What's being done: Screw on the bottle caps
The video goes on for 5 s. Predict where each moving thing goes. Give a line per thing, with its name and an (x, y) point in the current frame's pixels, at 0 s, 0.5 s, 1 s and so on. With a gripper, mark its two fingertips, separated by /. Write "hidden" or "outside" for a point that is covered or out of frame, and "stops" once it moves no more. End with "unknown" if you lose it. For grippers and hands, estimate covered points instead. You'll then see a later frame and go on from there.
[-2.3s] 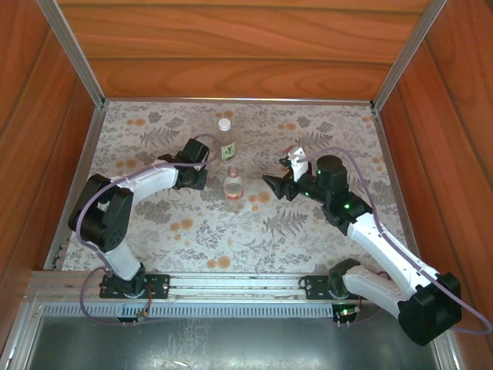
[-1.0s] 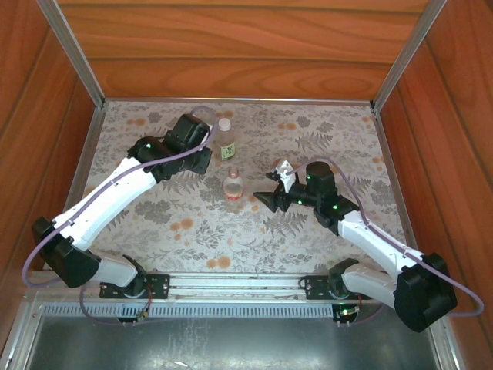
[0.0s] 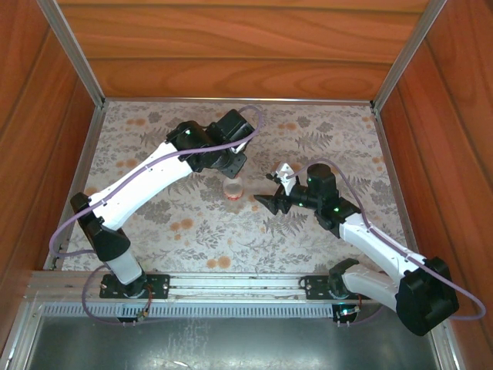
robot's left gripper: (228, 157)/(237, 163) (229, 164)/(238, 171) (231, 164)/(240, 171) (231, 165)/(240, 173) (229, 161)/(243, 173) (213, 151)/(236, 170) (203, 174)/(227, 195) (218, 185)/(237, 207) (224, 179)/(242, 201) (224, 177)/(242, 196) (226, 176)/(242, 196)
robot's right gripper: (255, 197)/(266, 178) (255, 197)/(266, 178) (255, 197)/(267, 178) (256, 198)/(267, 179) (256, 198)/(267, 179) (256, 198)/(268, 179) (253, 182)/(265, 162) (238, 177)/(249, 154) (234, 177)/(246, 154) (227, 175)/(235, 158) (227, 177)/(234, 162)

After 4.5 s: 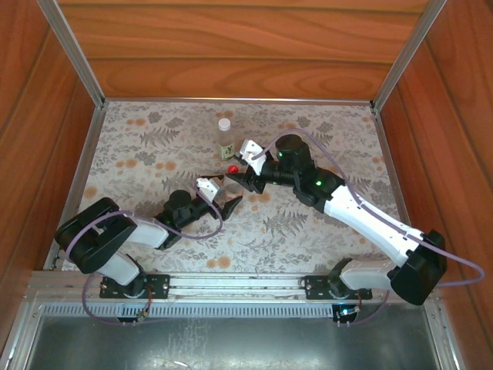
robot's right gripper: (227, 175)/(235, 158) (227, 177)/(234, 162) (228, 176)/(233, 163) (229, 175)/(232, 165) (229, 175)/(232, 166) (228, 173)/(232, 165) (227, 171)/(232, 163) (227, 175)/(233, 166) (227, 181)/(237, 166) (234, 178)/(245, 160) (234, 154)/(240, 151)

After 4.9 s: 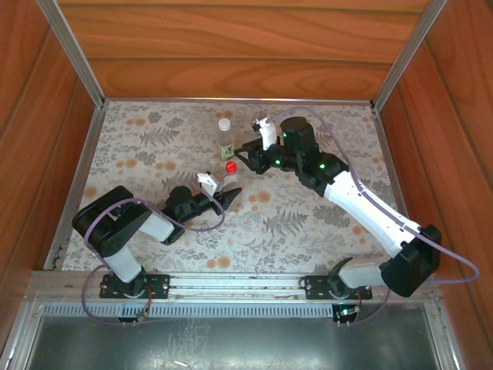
robot's right gripper: (235, 153)/(242, 148) (232, 162)/(237, 160) (230, 162)/(233, 161) (234, 163)/(236, 163) (235, 169)/(242, 165) (232, 161)/(234, 160) (238, 171)/(240, 170) (231, 160)/(235, 158) (238, 168)/(240, 167) (232, 160)/(238, 157) (237, 164)/(238, 164)

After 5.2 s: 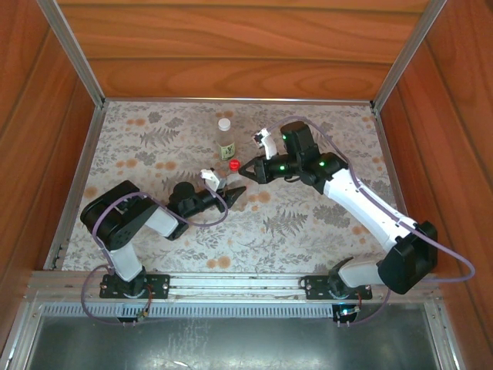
red bottle cap: (234, 164) (235, 164) (236, 164) (237, 165) (239, 167) (240, 172) (241, 174) (242, 172) (245, 169) (247, 171) (245, 175)
robot's left gripper: (237, 177)/(245, 187) (238, 176)/(246, 187) (238, 177)/(246, 187) (238, 176)/(245, 187) (244, 183)/(248, 195) (244, 187)/(246, 200) (244, 188)/(246, 201) (244, 188)/(246, 201) (239, 178)/(244, 190) (237, 173)/(245, 184) (237, 177)/(243, 190)
robot's right gripper: (239, 172)/(241, 171) (236, 161)/(243, 158) (237, 162)/(239, 161) (239, 170)/(247, 166) (242, 183)/(244, 160) (243, 182)/(241, 163) (241, 180)/(239, 166) (240, 181)/(239, 172) (240, 174)/(243, 167) (245, 172)/(254, 169) (243, 189)/(253, 168)

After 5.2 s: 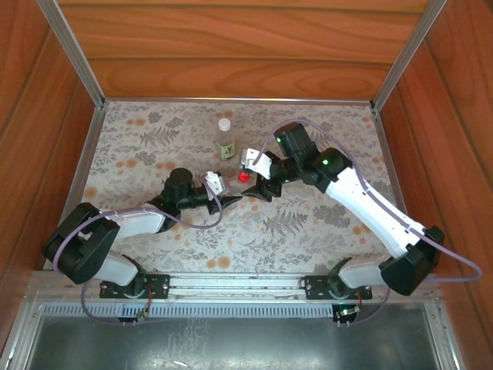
clear plastic bottle with red label: (232, 189) (232, 189) (231, 187) (238, 184) (229, 190) (231, 200) (231, 200) (231, 197) (230, 183) (229, 187) (228, 200)
red bottle cap: (243, 177) (244, 177) (245, 175) (257, 177) (246, 183) (246, 193) (246, 192) (247, 188) (248, 175) (247, 180) (245, 194)
robot's left gripper: (238, 184)/(241, 197) (239, 192)/(241, 205) (236, 183)/(241, 196) (236, 175)/(242, 187) (234, 185)/(239, 198) (239, 197)/(240, 211) (239, 198)/(241, 212) (237, 196)/(239, 209) (226, 174)/(232, 186) (227, 178)/(232, 190) (237, 198)/(238, 212)
robot's right gripper: (243, 194)/(246, 171) (243, 190)/(242, 180) (242, 181)/(244, 173) (253, 176)/(261, 176) (251, 190)/(261, 169) (252, 200)/(251, 183) (248, 201)/(246, 188) (246, 197)/(246, 188) (243, 178)/(249, 175) (240, 177)/(252, 173) (250, 201)/(251, 184)

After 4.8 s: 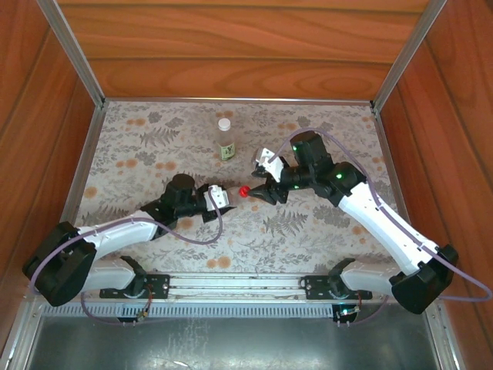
clear plastic bottle with red label: (227, 197) (230, 204) (230, 204) (228, 186) (228, 180) (228, 190) (227, 200) (227, 201) (227, 196) stops
red bottle cap: (244, 191) (246, 197) (246, 197) (246, 177) (246, 173) (245, 184) (244, 195) (243, 195) (243, 189) stops
robot's left gripper: (233, 192)/(236, 205) (239, 203)/(239, 217) (239, 204)/(239, 217) (230, 178)/(235, 189) (224, 171)/(229, 182) (234, 192)/(236, 205) (238, 204)/(238, 217) (238, 204)/(238, 217) (237, 201)/(238, 214) (231, 185)/(235, 197) (230, 188)/(234, 201)
robot's right gripper: (248, 194)/(253, 176) (249, 206)/(247, 192) (246, 204)/(244, 195) (243, 183)/(247, 176) (240, 176)/(247, 176) (245, 200)/(247, 185) (247, 205)/(245, 193) (244, 204)/(243, 194) (243, 201)/(242, 192) (243, 187)/(249, 183) (242, 186)/(253, 178)

